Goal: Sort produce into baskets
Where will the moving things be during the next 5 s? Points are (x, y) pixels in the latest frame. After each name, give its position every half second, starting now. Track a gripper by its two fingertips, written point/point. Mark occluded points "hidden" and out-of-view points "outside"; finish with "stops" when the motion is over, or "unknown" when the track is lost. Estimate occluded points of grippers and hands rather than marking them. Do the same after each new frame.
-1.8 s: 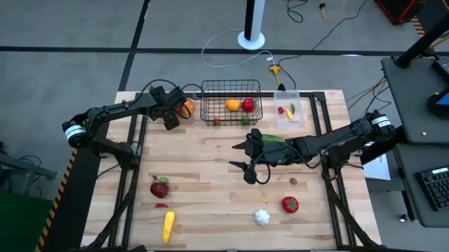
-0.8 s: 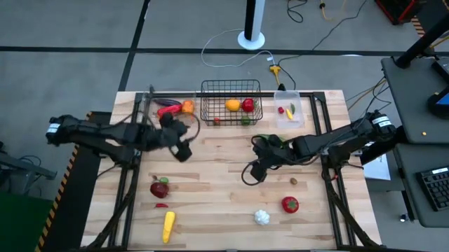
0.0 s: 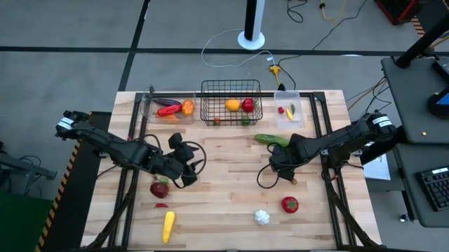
yellow baby corn: hidden hidden (286, 154) hidden hidden hidden (272, 157) hidden hidden hidden hidden
robot's right gripper: (286, 163)/(290, 153) (290, 162)/(294, 152) (291, 161)/(296, 152) (290, 158)/(295, 150) (287, 159)/(291, 151) (289, 157)/(290, 155) (282, 161)/(282, 160) (264, 145)/(264, 144) (274, 108)/(275, 107) (290, 107)/(291, 106) (286, 108)/(288, 107)

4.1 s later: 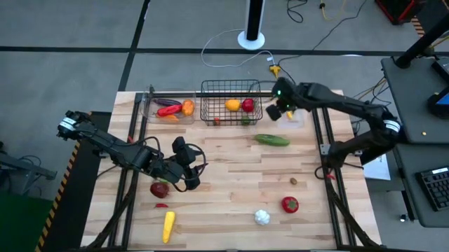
robot's left gripper: (204, 154)/(208, 163) (204, 154)/(208, 163) (204, 154)/(207, 163) (202, 166)/(205, 176) (194, 183)/(196, 193) (158, 189)/(160, 198) (154, 187)/(153, 197) (154, 186)/(151, 200) (156, 185)/(152, 199) (159, 184)/(156, 198) (163, 186)/(160, 200)
robot's right gripper: (280, 104)/(280, 103) (290, 108)/(290, 108) (286, 108)/(289, 107) (282, 109)/(287, 106) (268, 116)/(272, 112) (256, 136)/(259, 131) stops

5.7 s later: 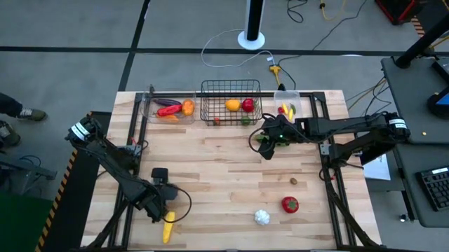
dark red pomegranate: hidden (188, 185) (198, 187) (201, 184) (203, 180) (203, 177) (206, 177) (208, 177) (210, 178) (212, 178) (215, 172)
robot's left gripper: (168, 185)/(167, 197) (186, 178)/(187, 192) (198, 178)/(200, 193) (200, 173)/(203, 189) (202, 171)/(206, 185) (203, 170)/(206, 184) (203, 168)/(206, 183) (211, 174)/(213, 189) (212, 175)/(215, 190) (210, 170)/(215, 187) (209, 169)/(214, 186)
robot's right gripper: (257, 140)/(261, 134) (254, 142)/(257, 136) (243, 156)/(243, 148) (238, 168)/(238, 160) (224, 177)/(224, 162) (212, 184)/(211, 164) (211, 186)/(210, 165) (208, 189)/(206, 168) (208, 190)/(206, 169) (208, 187)/(206, 171) (210, 180)/(209, 165)

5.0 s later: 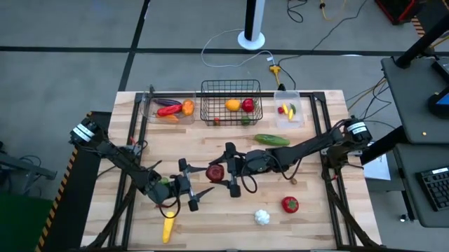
dark red pomegranate: (215, 172) (224, 155) (231, 125) (233, 107) (226, 104) (218, 101) (214, 99) stops
robot's left gripper: (209, 169)/(214, 186) (208, 169)/(213, 185) (207, 169)/(213, 185) (207, 169)/(213, 185) (207, 168)/(213, 184) (207, 168)/(213, 184) (207, 169)/(213, 184) (211, 182)/(213, 198) (186, 188)/(193, 203) (166, 191)/(175, 201) (164, 183)/(167, 197)
robot's right gripper: (210, 180)/(209, 165) (218, 160)/(220, 146) (224, 127)/(229, 115) (228, 113)/(234, 103) (227, 112)/(235, 101) (226, 115)/(233, 104) (230, 124)/(235, 112) (233, 154)/(235, 141) (237, 166)/(238, 151) stops

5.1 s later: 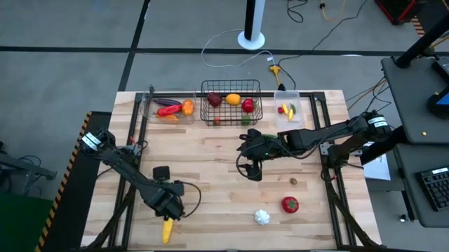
green brussels sprout: hidden hidden hidden hidden hidden hidden hidden (211, 187) (214, 182) (217, 176) (219, 172)
robot's left gripper: (166, 181)/(166, 195) (167, 178)/(167, 192) (165, 173)/(165, 187) (163, 173)/(163, 186) (164, 175)/(164, 187) (166, 179)/(166, 185) (184, 180)/(184, 183) (215, 184)/(215, 188) (219, 172)/(220, 176) stops
robot's right gripper: (237, 165)/(237, 151) (237, 165)/(237, 151) (238, 166)/(238, 152) (238, 166)/(238, 151) (238, 166)/(238, 151) (238, 167)/(238, 152) (237, 170)/(237, 156) (232, 184)/(229, 168) (227, 185)/(224, 169) (219, 184)/(217, 170) (218, 179)/(217, 169)

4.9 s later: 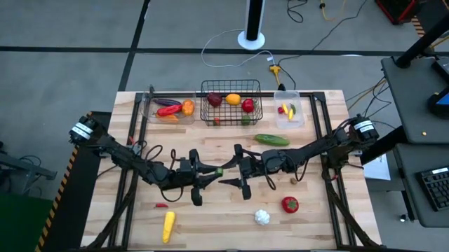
green brussels sprout: (219, 172) (220, 171) (220, 169) (221, 166) (238, 141) (258, 116) (267, 117) (277, 118) (283, 119) hidden hidden
robot's left gripper: (221, 169)/(221, 173) (221, 169)/(222, 173) (221, 166)/(222, 172) (220, 165)/(223, 175) (219, 168)/(222, 178) (219, 169)/(221, 179) (219, 169)/(221, 179) (218, 169)/(221, 179) (215, 175)/(217, 183) (188, 172)/(194, 180) (158, 170)/(166, 176)
robot's right gripper: (219, 180)/(217, 169) (218, 175)/(217, 170) (217, 173)/(217, 173) (218, 172)/(218, 172) (232, 150)/(232, 150) (276, 113)/(276, 113) (287, 114)/(287, 114) (286, 114)/(288, 113) (276, 112)/(281, 109) (267, 125)/(271, 121) (264, 128)/(268, 124)

